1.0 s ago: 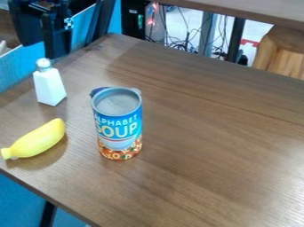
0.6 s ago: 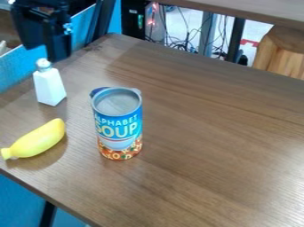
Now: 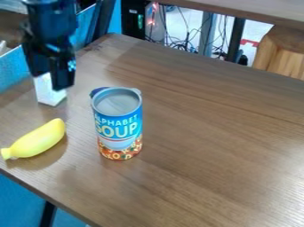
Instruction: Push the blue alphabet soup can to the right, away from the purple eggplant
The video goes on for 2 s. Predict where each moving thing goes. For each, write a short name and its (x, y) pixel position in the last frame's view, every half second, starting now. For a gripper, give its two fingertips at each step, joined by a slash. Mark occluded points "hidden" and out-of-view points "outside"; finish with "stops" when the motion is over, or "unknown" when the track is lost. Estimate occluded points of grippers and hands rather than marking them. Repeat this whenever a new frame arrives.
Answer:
blue alphabet soup can: (118, 123) (127, 125) (181, 136) (211, 143) (241, 150)
black robot gripper: (41, 74)/(63, 88) (67, 86)/(88, 100) (121, 114)/(142, 129) (139, 118)/(163, 138) (158, 123)/(184, 146)

